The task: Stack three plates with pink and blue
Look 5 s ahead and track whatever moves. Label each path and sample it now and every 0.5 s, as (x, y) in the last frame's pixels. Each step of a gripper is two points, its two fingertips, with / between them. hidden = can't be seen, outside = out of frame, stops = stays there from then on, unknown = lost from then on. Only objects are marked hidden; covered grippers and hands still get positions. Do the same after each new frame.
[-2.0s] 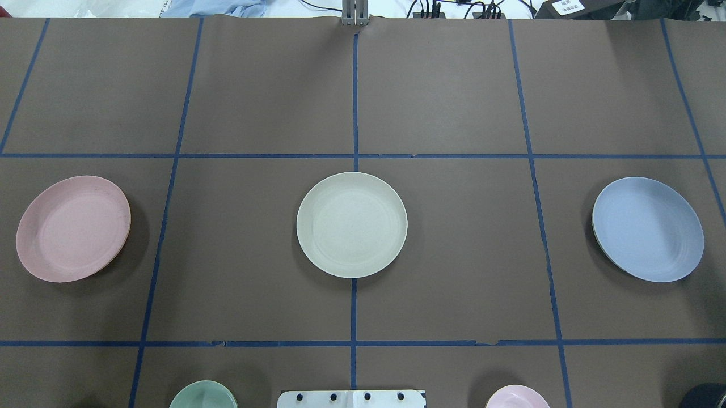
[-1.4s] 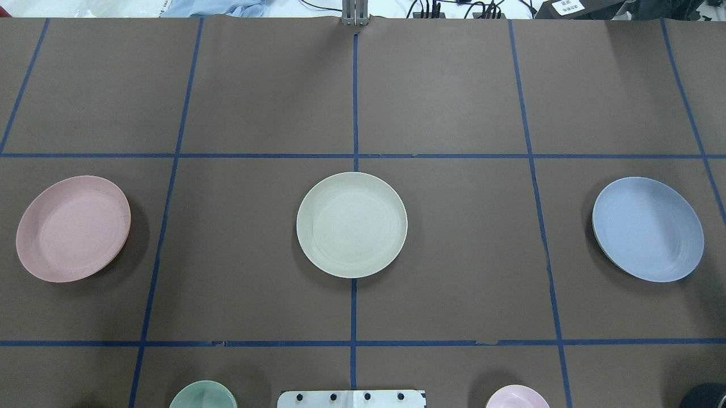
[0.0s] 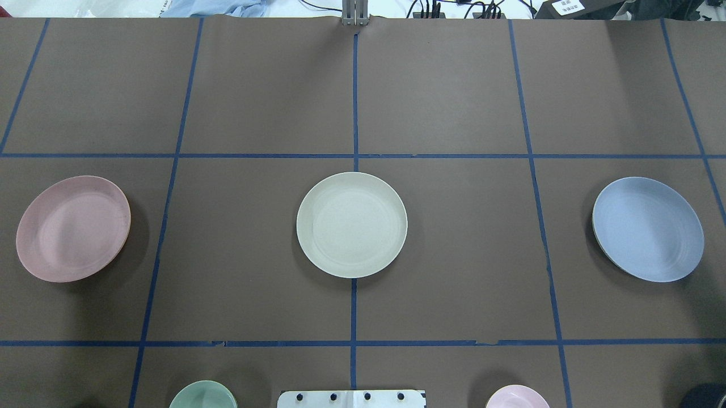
pink plate: (74, 228) (74, 228) (74, 229) (79, 230) (100, 226) (131, 223) (206, 209) (281, 196) (323, 199) (341, 214) (354, 224)
robot's left gripper: outside (13, 184)/(44, 199) (32, 198)/(57, 208) (45, 207)/(55, 211) (56, 204)/(59, 205) (85, 191)/(86, 192) (139, 157)/(141, 158) (222, 160)/(224, 160) (284, 191)/(286, 191) (296, 200)/(298, 200) (295, 214)/(309, 214)

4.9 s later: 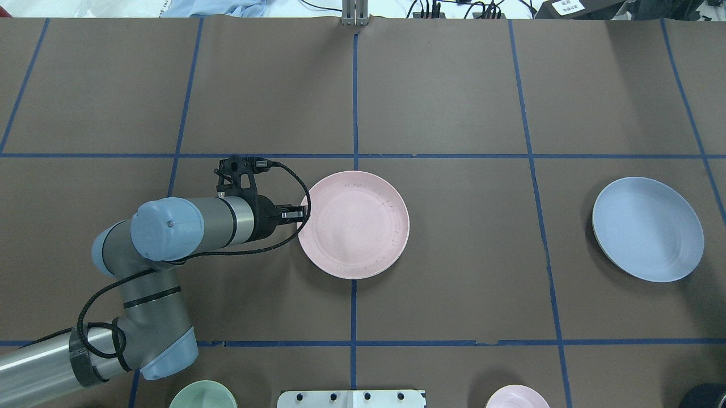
blue plate: (648, 229) (648, 229) (648, 229) (648, 229) (648, 229) (648, 229) (631, 219) (602, 203) (527, 193) (444, 183) (381, 181)
robot's left gripper: (298, 211)/(304, 211) (284, 210)/(315, 212) (232, 162)/(270, 176) (163, 133)/(199, 155) stops
robot's right gripper: outside outside outside (717, 207)/outside (700, 222)/outside (680, 229)/(712, 228) (680, 229)/(689, 229) (653, 205)/(656, 205) (595, 159)/(597, 159) (510, 164)/(512, 165) (423, 200)/(425, 200)

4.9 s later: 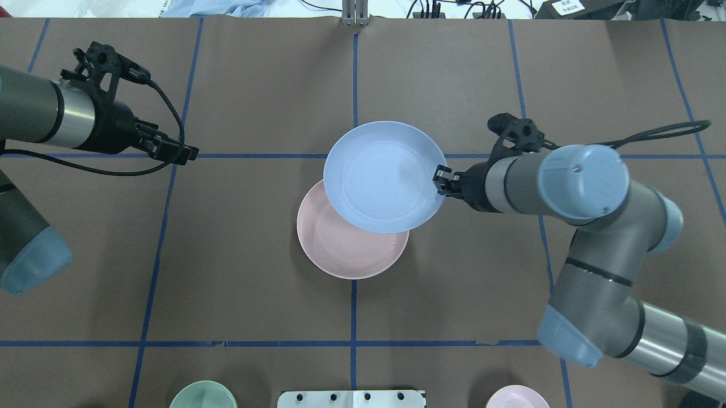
blue plate: (385, 177) (374, 193) (363, 209) (354, 223) stops
robot's left gripper: (159, 132)/(195, 154) (158, 132)/(195, 154) (158, 132)/(194, 153) (154, 129)/(190, 150) (96, 102)/(132, 129) outside outside outside outside stops
robot's right gripper: (442, 189)/(444, 190) (407, 218)/(409, 219) (393, 217)/(421, 226) (414, 172)/(457, 185) (538, 93)/(587, 96) (695, 103)/outside outside outside outside stops

